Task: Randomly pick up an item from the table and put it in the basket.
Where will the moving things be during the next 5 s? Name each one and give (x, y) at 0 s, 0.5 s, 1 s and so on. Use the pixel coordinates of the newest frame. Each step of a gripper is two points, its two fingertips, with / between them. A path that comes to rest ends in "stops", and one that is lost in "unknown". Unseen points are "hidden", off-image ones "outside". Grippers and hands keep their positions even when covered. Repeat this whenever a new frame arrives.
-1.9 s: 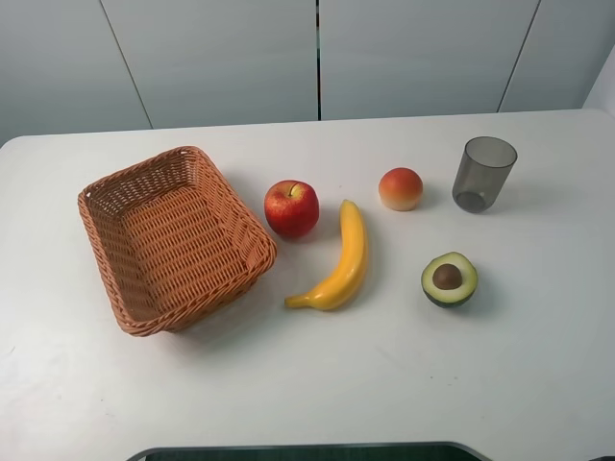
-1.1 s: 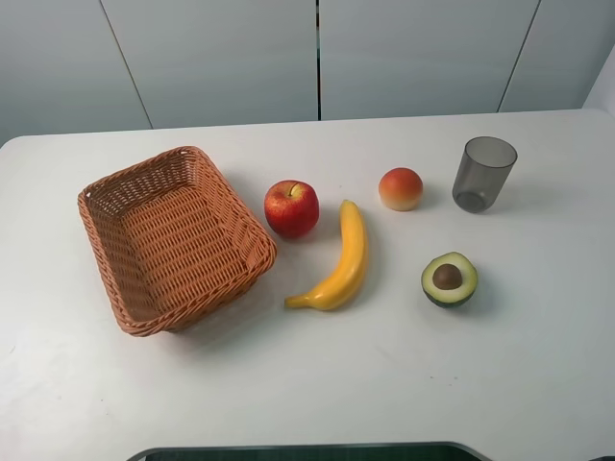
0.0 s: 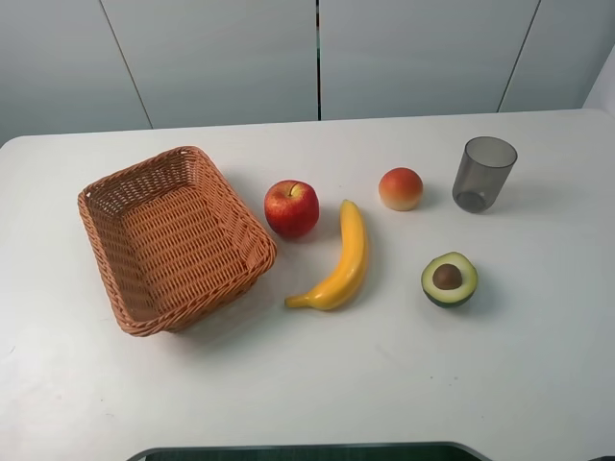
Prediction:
black robot gripper: outside outside outside outside (517, 149)/(613, 161) (433, 173)/(520, 186) (367, 200)/(446, 206) (340, 225)/(415, 227) (336, 235)/(408, 236) (336, 241)/(405, 242) (335, 248)/(401, 247)

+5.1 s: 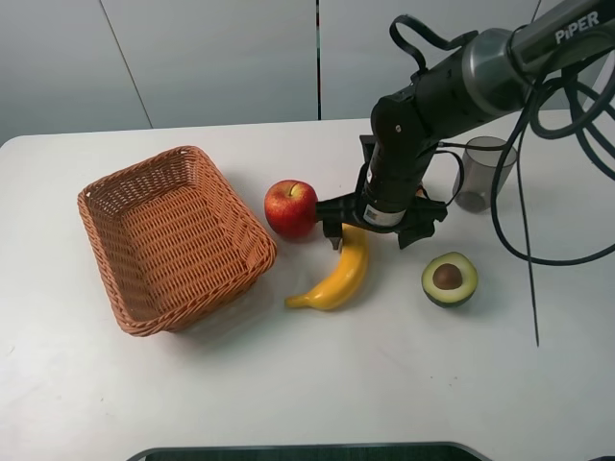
yellow banana: (346, 267) (351, 254) (357, 242) (362, 229) (307, 195) (252, 171) (212, 192) (220, 223) (205, 237) (191, 248) (190, 249)
black robot gripper: (335, 250)/(401, 249) (339, 238)/(395, 235) (344, 226)/(389, 222) (348, 214)/(383, 208) (287, 176)/(321, 166) (228, 149)/(261, 136) (188, 170)/(218, 158) (195, 203)/(224, 188) (188, 213)/(233, 186) (184, 218)/(244, 180) (188, 214)/(250, 175)

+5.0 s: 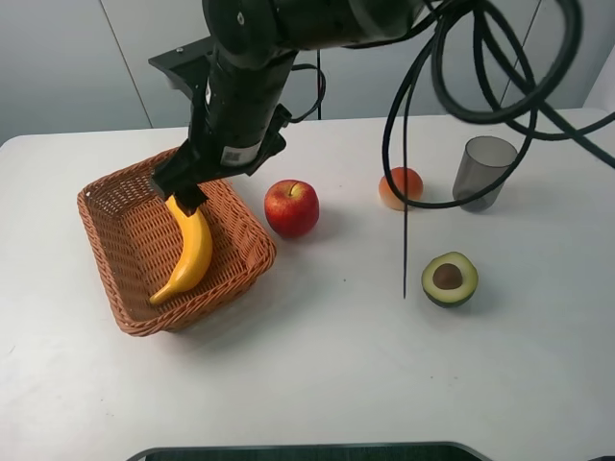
black robot gripper: (188, 214)/(250, 175) (301, 190)/(368, 163) (451, 171)/(533, 166) outside outside outside outside outside outside outside outside

